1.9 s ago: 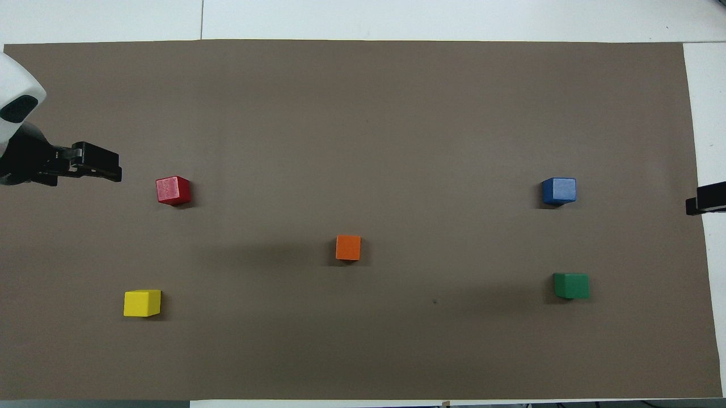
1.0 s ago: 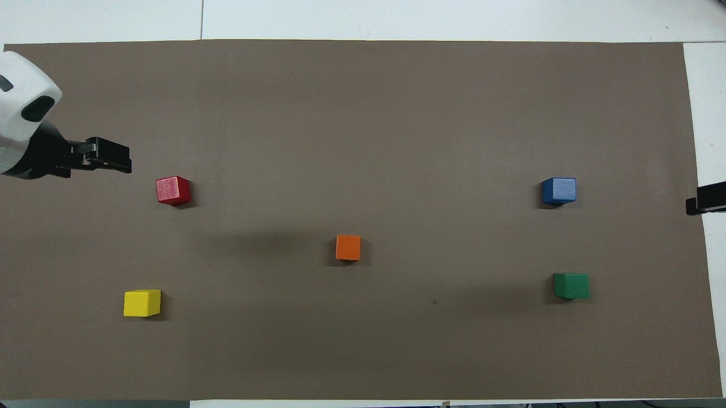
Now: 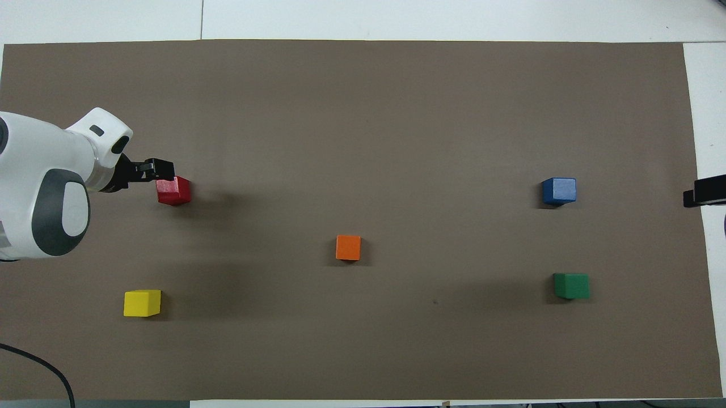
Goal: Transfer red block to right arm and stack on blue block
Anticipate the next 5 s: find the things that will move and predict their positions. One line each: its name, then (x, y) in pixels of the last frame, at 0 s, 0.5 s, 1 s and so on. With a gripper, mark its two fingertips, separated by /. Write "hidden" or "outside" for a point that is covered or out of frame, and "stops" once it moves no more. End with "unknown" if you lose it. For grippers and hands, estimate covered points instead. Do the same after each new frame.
red block: (174, 190) (174, 190) (174, 190) (178, 190) (224, 192) (305, 183) (380, 177) (414, 187) (421, 192) (419, 189) (419, 182)
robot's left gripper: (168, 173)/(126, 181) (185, 180)/(146, 189) (193, 187)/(163, 194) (181, 183)/(158, 193) (236, 175)/(221, 200) (322, 179)/(314, 214) (396, 150)/(407, 184) (414, 170)/(427, 202) (422, 172)/(435, 203) (419, 170)/(433, 202) (388, 150)/(414, 205)
robot's right gripper: outside/(689, 199) (702, 184)/(654, 191) (617, 169)/(610, 164) (508, 158)/(530, 150) (469, 190)/(508, 176) (446, 207)/(483, 187) (414, 205)/(453, 183) (399, 203)/(436, 180) (394, 196)/(416, 182) (392, 195)/(412, 181) (395, 185)/(412, 171)

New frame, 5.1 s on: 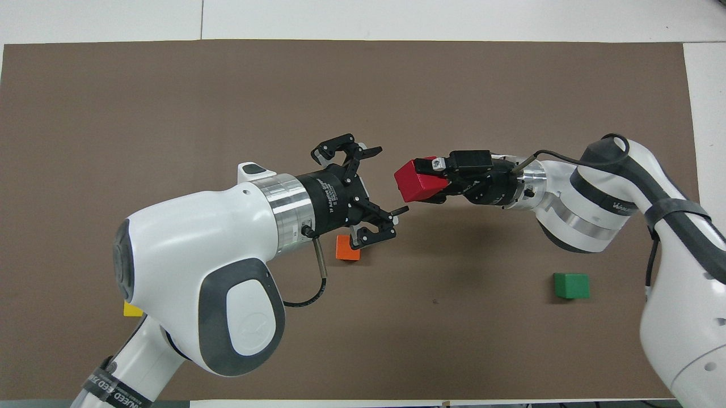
red block: (419, 181) (502, 157) (597, 169) (606, 158) (592, 160) (580, 174) (578, 182) (573, 184) stops
robot's left gripper: (378, 150)/(403, 204) (281, 118)/(302, 172) (214, 127)/(215, 178) (178, 149)/(148, 189) (158, 184)/(106, 201) (159, 198)/(105, 211) (140, 201)/(82, 209) (136, 179)/(78, 186) (132, 175)/(74, 178) (128, 180)/(68, 184) (122, 184)/(60, 187)
robot's right gripper: (399, 181)/(415, 166) (484, 162)/(483, 142) (596, 168)/(576, 158) (627, 151)/(601, 147) (596, 157)/(571, 154) (587, 174)/(563, 171) (586, 180)/(562, 176) (582, 181)/(558, 176) stops

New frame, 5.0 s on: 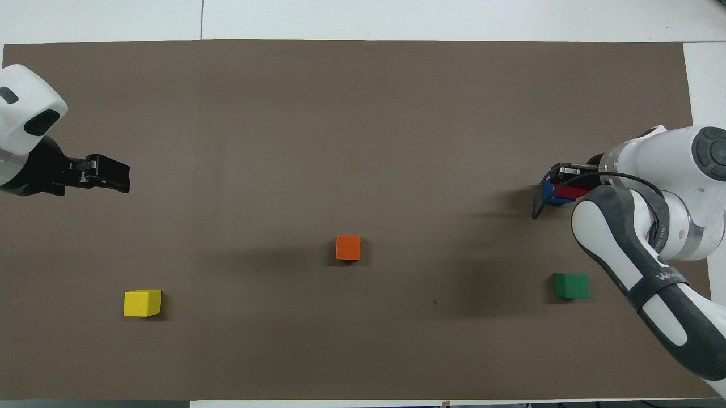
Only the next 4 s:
robot's right gripper: (579, 182)/(555, 178) (580, 183)/(554, 178) (589, 186)/(549, 178) (613, 176)/(568, 168) (677, 194)/(620, 187) outside/(665, 191) (722, 188)/(658, 180) outside/(682, 182) outside/(679, 181)

